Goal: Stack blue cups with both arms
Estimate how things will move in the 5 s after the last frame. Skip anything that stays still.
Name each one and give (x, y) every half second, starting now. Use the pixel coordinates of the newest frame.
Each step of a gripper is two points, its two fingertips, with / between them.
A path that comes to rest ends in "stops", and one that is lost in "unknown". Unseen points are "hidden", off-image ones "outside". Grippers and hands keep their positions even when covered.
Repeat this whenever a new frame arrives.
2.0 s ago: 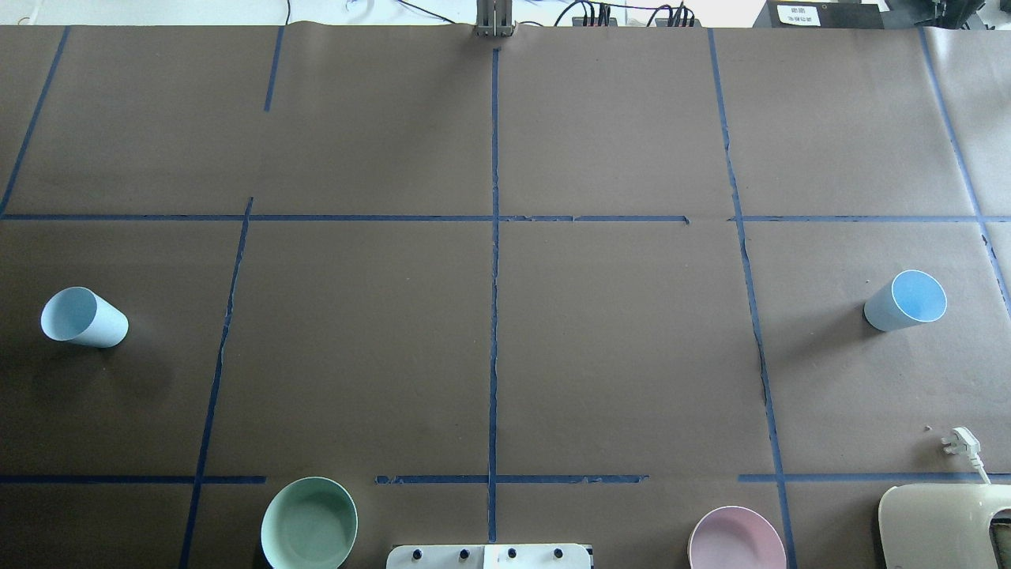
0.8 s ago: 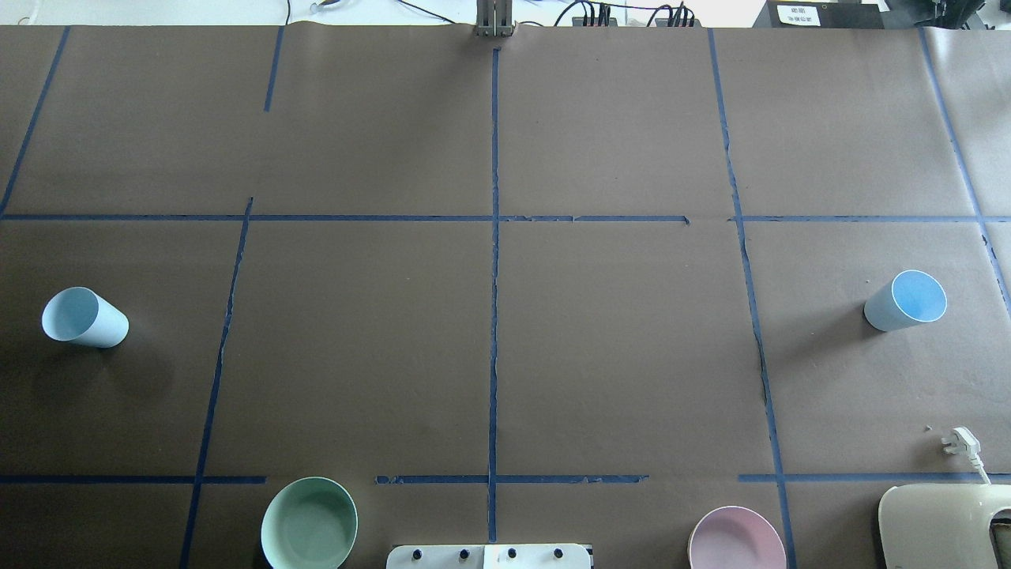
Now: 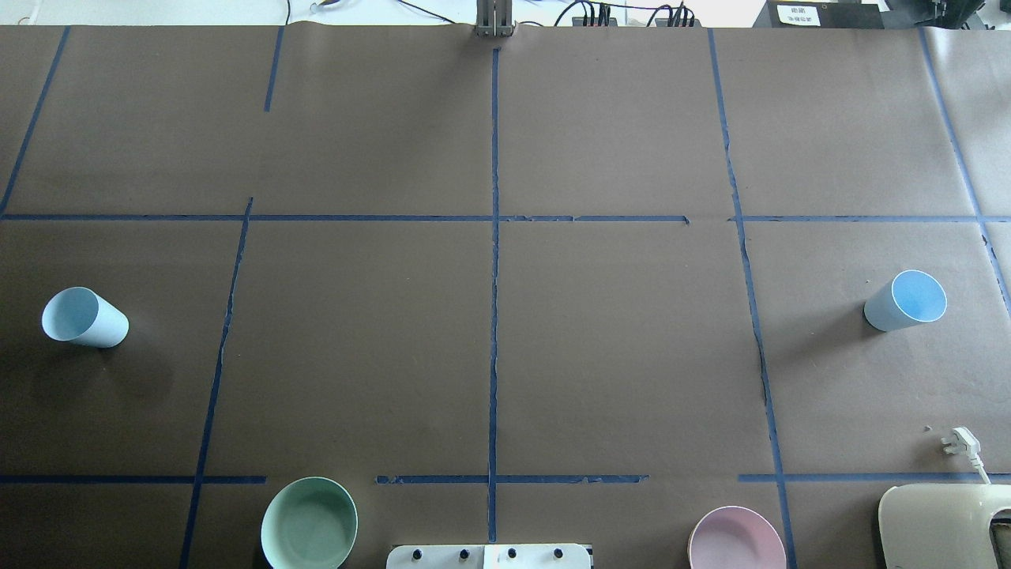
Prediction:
pale blue cup: (85, 318) (85, 318) (85, 318) (85, 318) (85, 318) (94, 312) (204, 292) (380, 285) (424, 294) (468, 302) (491, 305)
robot's left gripper: outside outside outside outside/(44, 301) (13, 328)/(72, 325) (43, 326)/(80, 325) (173, 283)/(175, 283) (397, 294)/(399, 294) (464, 300)/(466, 299) (470, 309)/(473, 308) (458, 299)/(495, 295)
robot's right gripper: outside outside outside outside outside outside outside outside outside outside (1002, 265)/outside

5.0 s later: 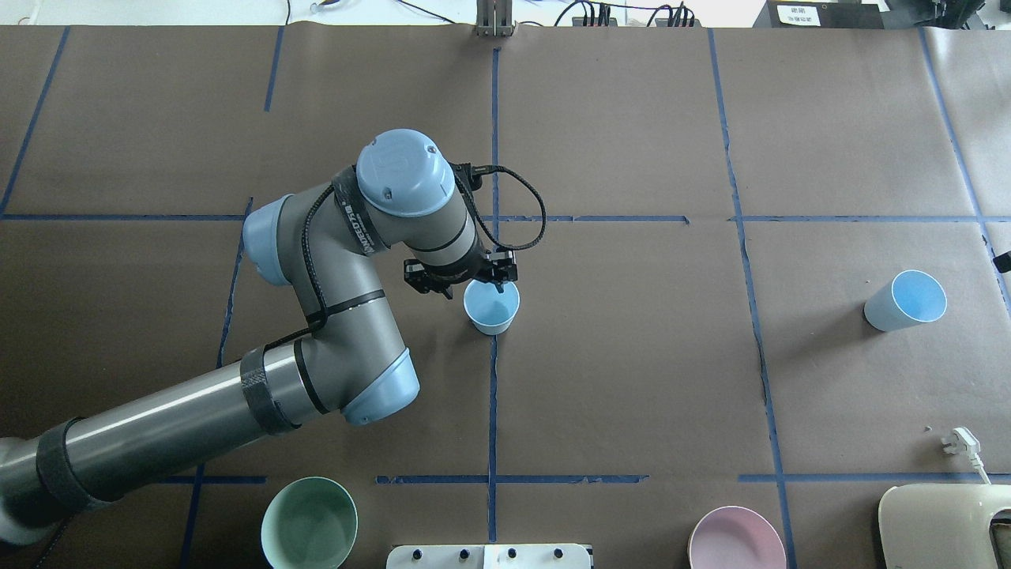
blue cup: (905, 300) (905, 300) (905, 300) (905, 300) (873, 281) (762, 272) (632, 265) (502, 259) (493, 278) (489, 297) (491, 299)
robot's left gripper: (455, 294)/(495, 289) (429, 257)/(489, 247) (425, 253)/(486, 243) (417, 236)/(479, 224) (331, 211)/(394, 195) (284, 221)/(346, 209) (271, 227)/(333, 216) (271, 229)/(332, 218) (272, 230)/(334, 219) (273, 230)/(335, 219) (263, 233)/(324, 223)
robot's right gripper: (997, 266)/outside (934, 269)/(986, 270) (918, 291)/(969, 292) (913, 307)/(949, 306) (895, 288)/(897, 288) (725, 241)/(727, 241) (561, 251)/(563, 251) (523, 269)/(525, 270) (515, 283)/(517, 284) (512, 288)/(523, 290) (516, 270)/(568, 283)

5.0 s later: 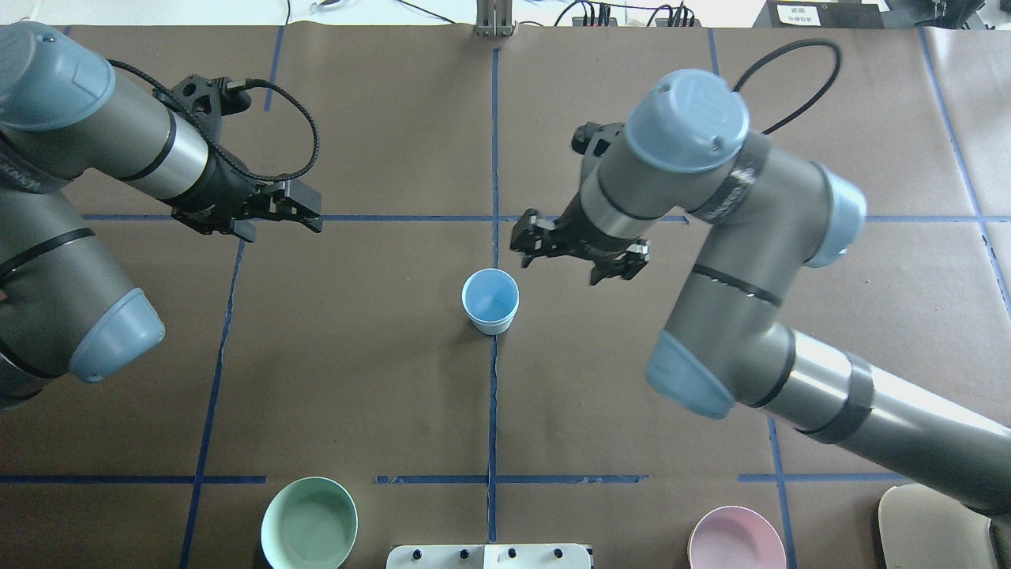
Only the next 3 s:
robot's left gripper: (257, 234)/(318, 225) (100, 210)/(160, 221) outside outside outside outside outside
robot's right gripper: (528, 264)/(584, 278) (720, 202)/(784, 205) (951, 154)/(1007, 147) outside outside outside outside

